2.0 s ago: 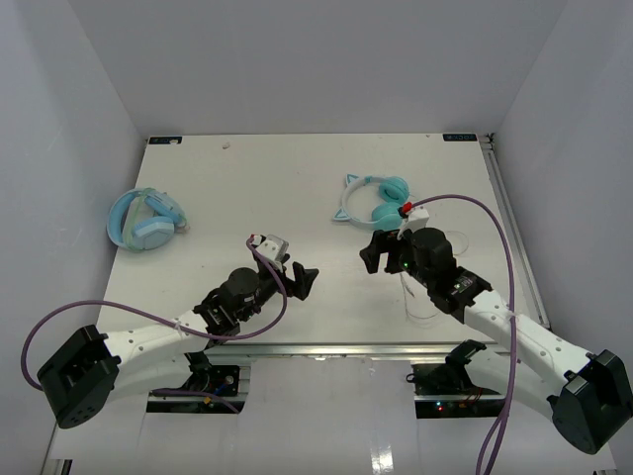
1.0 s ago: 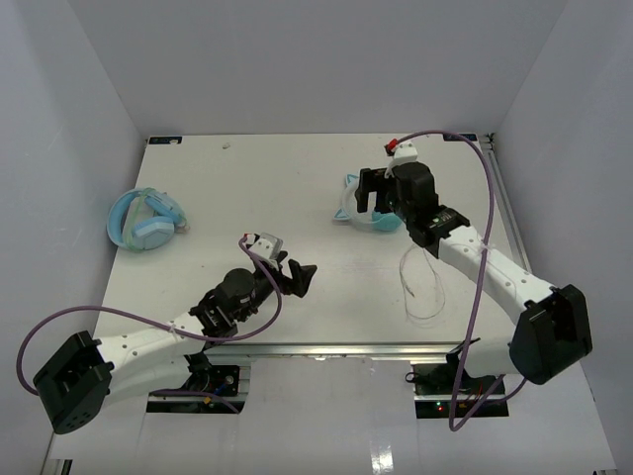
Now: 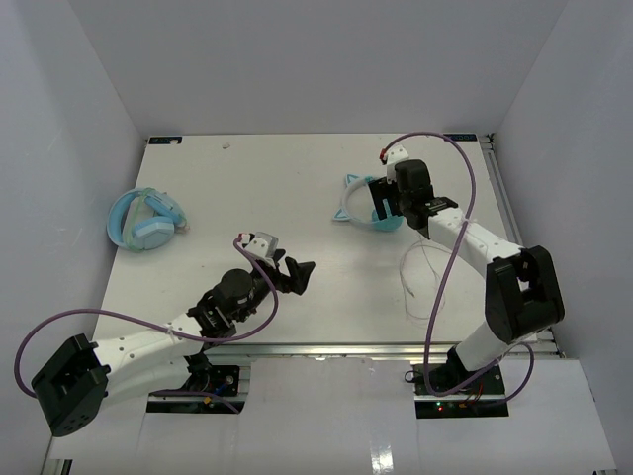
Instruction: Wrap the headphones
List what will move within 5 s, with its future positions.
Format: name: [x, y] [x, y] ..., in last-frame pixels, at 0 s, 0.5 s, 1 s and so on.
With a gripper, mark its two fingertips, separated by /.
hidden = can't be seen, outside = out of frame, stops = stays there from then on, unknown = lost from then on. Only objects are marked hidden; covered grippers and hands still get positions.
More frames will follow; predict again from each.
teal cat-ear headphones with white cable: [375, 204] [375, 204] [375, 204] [373, 203] [363, 208] [344, 218] [339, 223] [334, 242] [330, 244] [315, 238] [296, 228]
robot's left gripper: [286, 251]/[313, 263] [285, 254]/[312, 265] [285, 255]/[312, 266] [285, 255]/[312, 266] [285, 254]/[312, 265] [283, 238]/[311, 241] [286, 215]/[315, 220] [291, 209]/[317, 218] [302, 221]/[311, 224] [299, 226]/[303, 227] [261, 209]/[266, 210]
robot's right gripper: [382, 204]/[410, 193] [387, 188]/[412, 178] [385, 187]/[405, 178] [382, 187]/[402, 179] [384, 195]/[399, 189] [368, 208]/[383, 201] [361, 214]/[377, 206] [360, 235]/[375, 227] [358, 235]/[373, 226] [352, 234]/[372, 222] [354, 234]/[373, 215]

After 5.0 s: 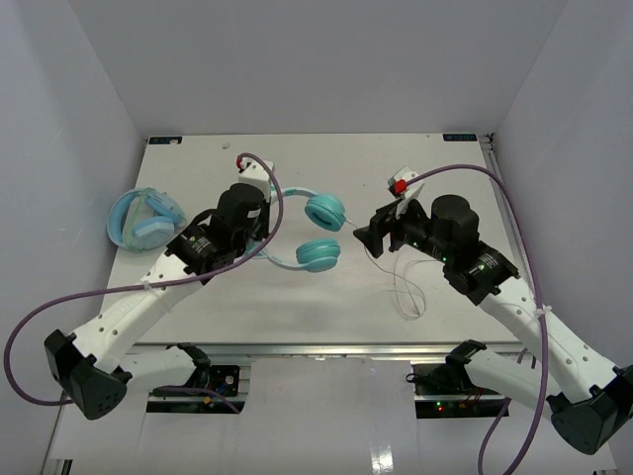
teal cat-ear headphones with white cable: [297, 229] [291, 215] [292, 217] [294, 222] [310, 238] [312, 241] [313, 247] [322, 263] [323, 275] [323, 283] [317, 268]
robot's left gripper: [264, 213]/[268, 214] [251, 198]/[256, 199] [254, 201]/[259, 201] [262, 205]/[266, 206] [288, 218]/[292, 219] [292, 221]/[295, 222] [292, 222]/[295, 223] [316, 237]/[318, 239] [327, 253]/[328, 255] [309, 259]/[312, 261] [286, 253]/[291, 254]
robot's right gripper: [353, 231]/[375, 212] [347, 264]/[357, 245] [340, 266]/[347, 250] [339, 269]/[343, 259] [336, 265]/[338, 262] [334, 265]/[339, 254] [336, 262]/[337, 259] [322, 265]/[322, 265] [308, 246]/[308, 246] [343, 204]/[343, 204] [337, 224]/[337, 224]

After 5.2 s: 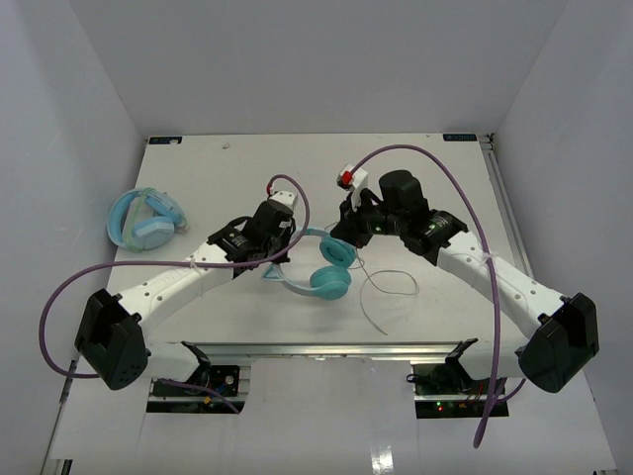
teal cat-ear headphones with white cable: [315, 263] [304, 250] [299, 238] [295, 227] [295, 224] [298, 227] [301, 238] [301, 252] [311, 276] [306, 267] [301, 255]
robot's left gripper: [281, 249]/[285, 250] [263, 243]/[267, 243] [256, 237]/[261, 237] [253, 230]/[258, 228] [255, 230]/[259, 229] [261, 232]/[265, 231] [270, 238]/[274, 237] [281, 246]/[284, 246] [292, 258]/[295, 260] [270, 244]/[275, 246] [259, 232]/[263, 233]
robot's right gripper: [330, 233]/[330, 233] [315, 271]/[316, 269] [304, 283]/[305, 280] [309, 281]/[311, 279] [311, 290]/[313, 287] [311, 291]/[312, 289] [313, 288]/[313, 288] [315, 280]/[315, 280] [334, 207]/[334, 207] [338, 227]/[338, 227] [312, 246]/[312, 246]

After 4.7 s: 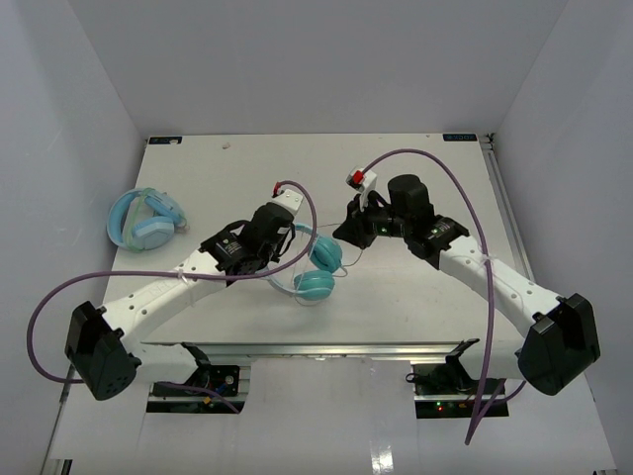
teal cat-ear headphones with white cable: [305, 262] [299, 250] [296, 241] [294, 231] [296, 230] [298, 231] [300, 233] [302, 236] [310, 251] [308, 264] [309, 261]
robot's left gripper: [266, 239]/[270, 241] [256, 232]/[260, 233] [252, 239]/[256, 238] [248, 233]/[253, 231] [253, 235]/[257, 234] [257, 236]/[261, 234] [260, 236]/[264, 235] [264, 236]/[268, 235] [284, 242]/[288, 243] [288, 243]/[291, 246] [278, 229]/[282, 232]
robot's right gripper: [333, 233]/[333, 233] [302, 263]/[302, 263] [300, 286]/[300, 286] [308, 293]/[309, 293] [320, 295]/[320, 294] [323, 295]/[325, 293] [327, 297]/[328, 296] [324, 293]/[325, 293] [335, 266]/[335, 266] [346, 227]/[346, 227] [342, 234]/[342, 234]

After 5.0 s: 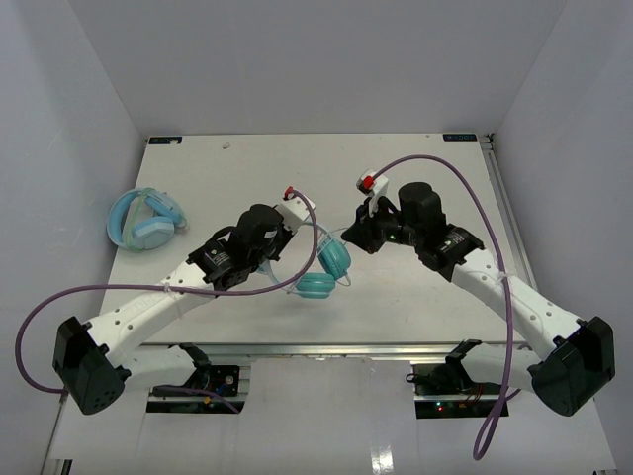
teal cat-ear headphones with white cable: [309, 261] [309, 254] [310, 250] [307, 246] [303, 241] [302, 238] [303, 234] [303, 231] [301, 230] [305, 228] [312, 225]
robot's left gripper: [278, 228]/[282, 232] [272, 225]/[276, 227] [272, 230]/[276, 232] [266, 234]/[270, 235] [261, 236]/[265, 236] [261, 238]/[265, 238] [262, 237]/[266, 236] [261, 236]/[265, 235] [262, 236]/[266, 235] [265, 234]/[270, 234] [271, 230]/[275, 229]
robot's right gripper: [342, 234]/[342, 234] [329, 234]/[329, 234] [322, 234]/[322, 234] [312, 240]/[313, 239] [309, 244]/[310, 243] [307, 251]/[308, 251] [313, 253]/[315, 252] [316, 253]/[316, 253] [316, 251]/[316, 251] [315, 252]/[321, 249] [332, 267]/[346, 261]

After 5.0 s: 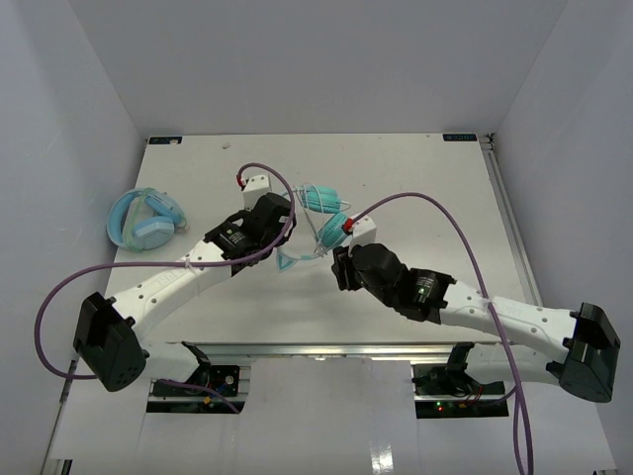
teal cat-ear headphones with white cable: [312, 225] [316, 232] [320, 233] [320, 234] [320, 234] [320, 235] [320, 236] [320, 238] stops
robot's left gripper: [271, 230]/[275, 229] [277, 235]/[281, 235] [283, 237]/[287, 236] [283, 237]/[287, 237] [282, 237]/[286, 237] [279, 238]/[283, 237] [284, 239]/[288, 239] [286, 244]/[290, 243] [283, 240]/[299, 236] [274, 234]/[296, 228] [268, 227]/[291, 220]
robot's right gripper: [332, 267]/[346, 261] [346, 256]/[353, 253] [331, 224]/[336, 222] [329, 225]/[334, 223] [329, 228]/[330, 227] [326, 231]/[326, 231] [323, 234]/[323, 234] [325, 236]/[325, 236] [324, 235]/[324, 235] [321, 235]/[324, 233] [318, 233]/[327, 230]

